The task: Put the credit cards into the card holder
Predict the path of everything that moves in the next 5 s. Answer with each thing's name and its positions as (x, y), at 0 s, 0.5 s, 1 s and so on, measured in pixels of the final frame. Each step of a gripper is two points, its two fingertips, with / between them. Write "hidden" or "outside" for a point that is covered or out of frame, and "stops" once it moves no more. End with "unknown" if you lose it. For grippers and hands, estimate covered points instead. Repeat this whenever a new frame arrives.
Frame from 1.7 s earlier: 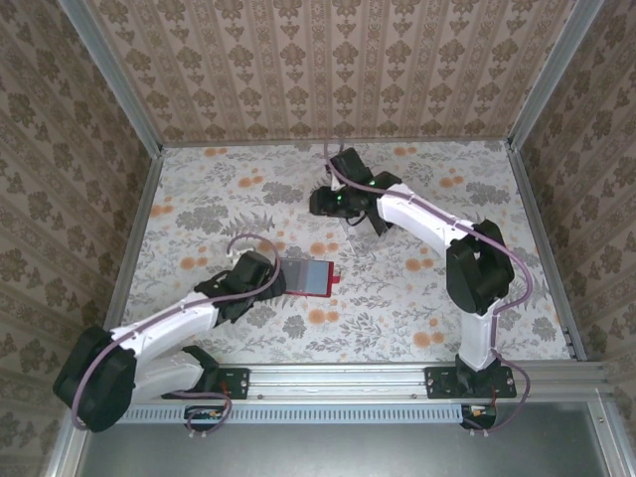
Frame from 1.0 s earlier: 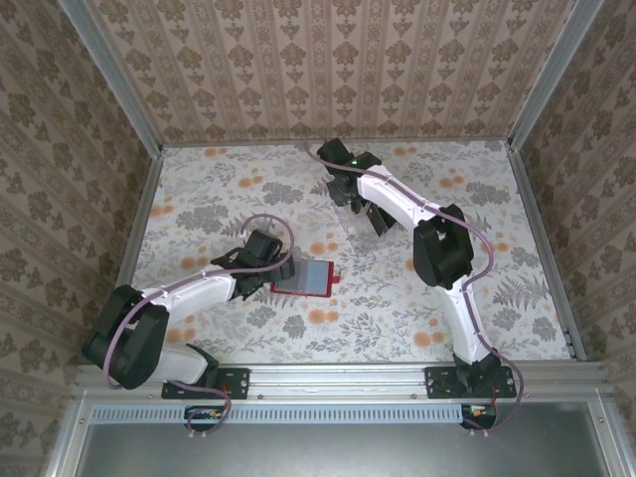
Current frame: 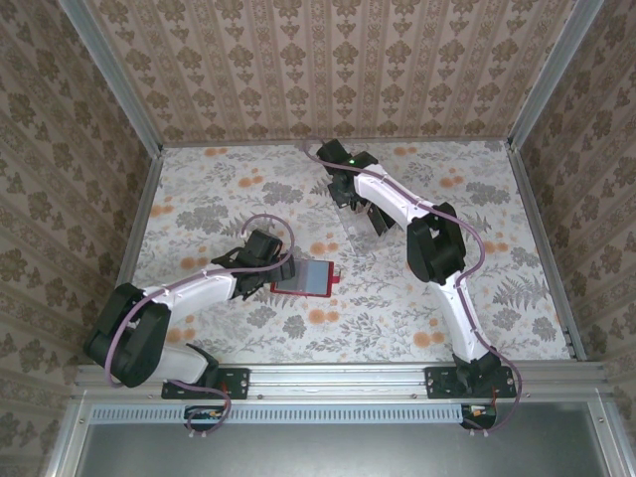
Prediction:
black credit card: (356, 201) (355, 198) (355, 195) (358, 209) (362, 226) (367, 243) (364, 248) (340, 260) (332, 266) (325, 273) (320, 276)
robot's left gripper: (252, 268)/(285, 264) (252, 268)/(285, 264) (252, 268)/(285, 264) (252, 269)/(285, 265) (262, 272)/(294, 268) (272, 276)/(305, 275) (278, 281)/(311, 278) (253, 277)/(287, 274) stops
robot's right gripper: (351, 196)/(354, 194) (353, 195)/(355, 194) (353, 190)/(353, 190) (343, 174)/(343, 174) (355, 216)/(355, 216) (369, 238)/(369, 238) (367, 242)/(367, 242) (343, 257)/(343, 257) (322, 270)/(322, 270) stops

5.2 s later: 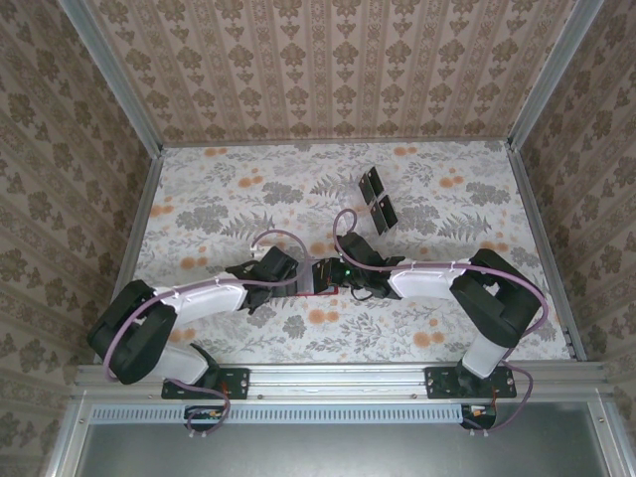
black credit card: (320, 276) (319, 268) (313, 263) (312, 265) (312, 267) (311, 269) (311, 274) (309, 275) (304, 276) (297, 277) (293, 279)
robot's left gripper: (251, 280)/(286, 279) (250, 283)/(284, 280) (250, 284)/(285, 280) (251, 284)/(285, 280) (251, 284)/(285, 280) (251, 285)/(285, 280) (251, 285)/(285, 280) (251, 285)/(285, 280) (251, 285)/(285, 280) (245, 287)/(279, 282) (232, 288)/(267, 280)
robot's right gripper: (326, 272)/(326, 272) (324, 265)/(324, 265) (319, 260)/(319, 260) (319, 262)/(319, 262) (318, 264)/(318, 264) (318, 267)/(318, 267) (318, 272)/(318, 272) (316, 274)/(316, 274) (307, 274)/(307, 274) (297, 273)/(306, 276) (303, 266)/(306, 266)

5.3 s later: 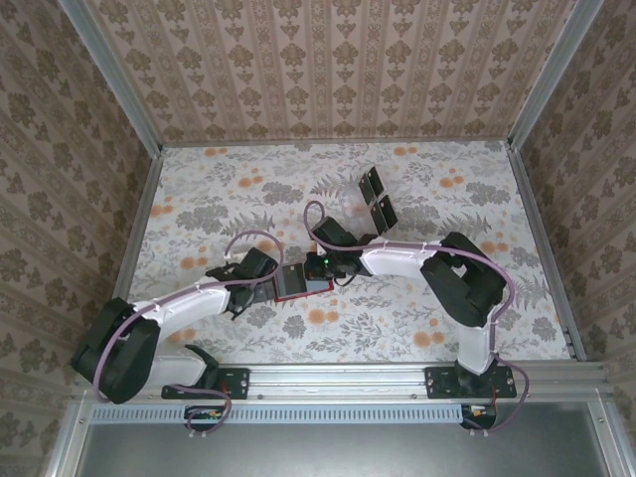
robot's left gripper: (228, 293)/(262, 286) (231, 293)/(265, 286) (233, 293)/(267, 285) (230, 292)/(264, 285) (227, 285)/(262, 276) (247, 280)/(278, 271) (259, 280)/(289, 272) (260, 279)/(290, 271) (262, 278)/(292, 271) (267, 276)/(296, 268) (276, 265)/(305, 258)
robot's right gripper: (308, 273)/(308, 273) (304, 276)/(304, 276) (298, 277)/(298, 277) (295, 274)/(300, 274) (315, 261)/(329, 261) (328, 261)/(340, 261) (335, 268)/(336, 268) (335, 270)/(335, 270) (333, 271)/(333, 271) stops

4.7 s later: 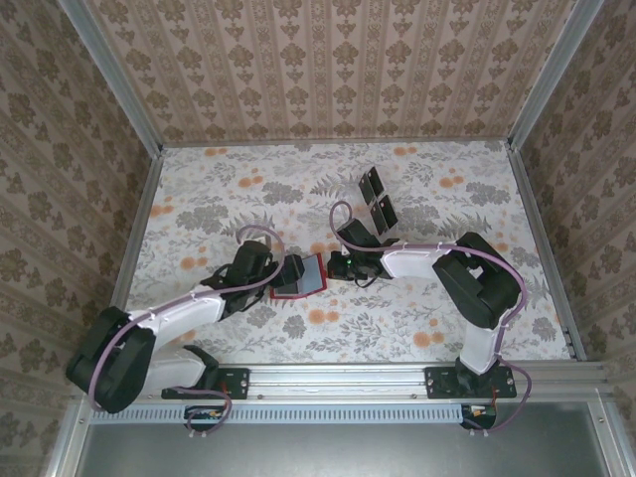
robot's left gripper: (269, 272)/(298, 264) (288, 261)/(317, 255) (310, 264)/(338, 259) (312, 267)/(340, 262) (297, 248)/(326, 239) (264, 251)/(295, 243) (252, 276)/(285, 269) (260, 285)/(293, 280) (256, 286)/(290, 280) (259, 289)/(293, 286) (262, 292)/(296, 290)
robot's right gripper: (330, 272)/(330, 272) (330, 271)/(330, 271) (344, 255)/(354, 258) (360, 255)/(371, 258) (340, 270)/(344, 271) (318, 273)/(318, 273) (308, 265)/(308, 265) (303, 251)/(303, 251) (302, 257)/(302, 257) (304, 260)/(304, 260) (304, 262)/(304, 262)

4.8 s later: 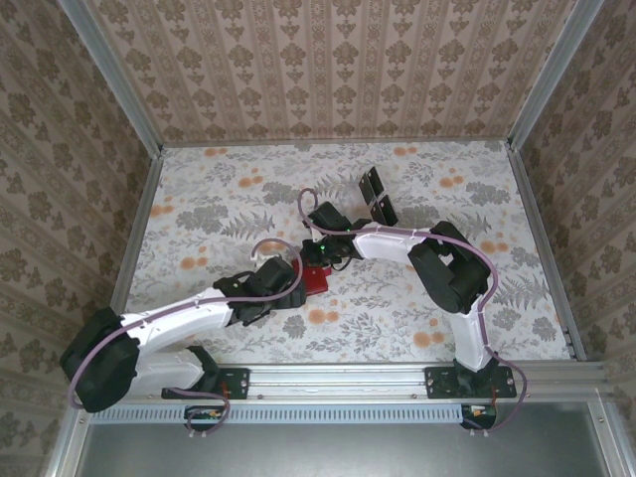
robot's right gripper: (304, 261)/(304, 261) (303, 263)/(303, 263) (302, 263)/(302, 263) (302, 263)/(302, 263) (302, 264)/(302, 264) (302, 263)/(302, 263) (305, 258)/(308, 258) (319, 250)/(329, 249) (326, 255)/(335, 254) (330, 259)/(332, 259) (328, 260)/(333, 259)

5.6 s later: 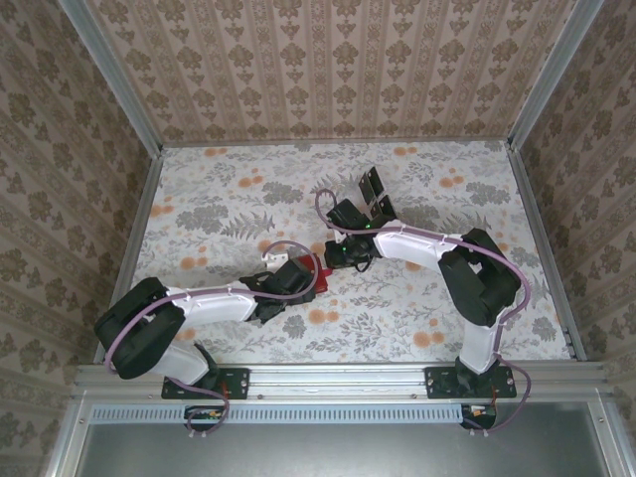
robot's left gripper: (271, 289)/(304, 284) (271, 289)/(305, 284) (271, 289)/(305, 284) (271, 289)/(305, 284) (271, 288)/(305, 284) (271, 288)/(305, 284) (271, 288)/(305, 283) (271, 288)/(305, 283) (271, 288)/(305, 283) (256, 281)/(289, 272) (255, 288)/(288, 279)
robot's right gripper: (331, 262)/(335, 261) (331, 262)/(335, 261) (330, 260)/(334, 260) (330, 261)/(332, 261) (329, 261)/(333, 261) (330, 261)/(333, 261) (330, 261)/(330, 261) (317, 264)/(317, 264) (311, 272)/(311, 272) stops

